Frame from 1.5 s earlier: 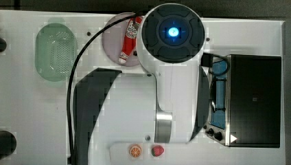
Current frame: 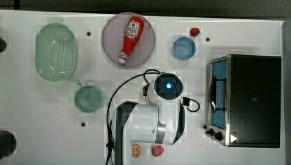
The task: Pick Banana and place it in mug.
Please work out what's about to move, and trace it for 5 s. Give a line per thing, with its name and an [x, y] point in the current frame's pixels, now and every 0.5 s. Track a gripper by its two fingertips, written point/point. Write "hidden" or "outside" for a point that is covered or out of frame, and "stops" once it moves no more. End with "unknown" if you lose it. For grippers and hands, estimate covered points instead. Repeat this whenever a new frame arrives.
yellow peeled banana: [150, 95] hidden hidden hidden hidden [168, 83] [144, 86] [110, 91] [84, 95] [94, 97] [97, 97]
gripper: [161, 114]/[149, 96] [159, 103]/[147, 87] [157, 108]/[146, 94] [152, 103]/[147, 97] [159, 108]/[154, 102] [168, 93]/[162, 84] [143, 102]/[136, 92] [92, 112]/[85, 103] [81, 107]/[76, 98] [89, 105]/[84, 96] [94, 112]/[86, 94]

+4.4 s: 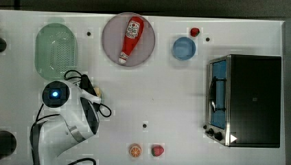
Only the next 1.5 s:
yellow peeled banana: [92, 97] [99, 98] [91, 97] hidden
gripper: [87, 106]/[83, 98] [94, 111]/[87, 94] [85, 107]/[76, 88] [112, 103]/[101, 80]

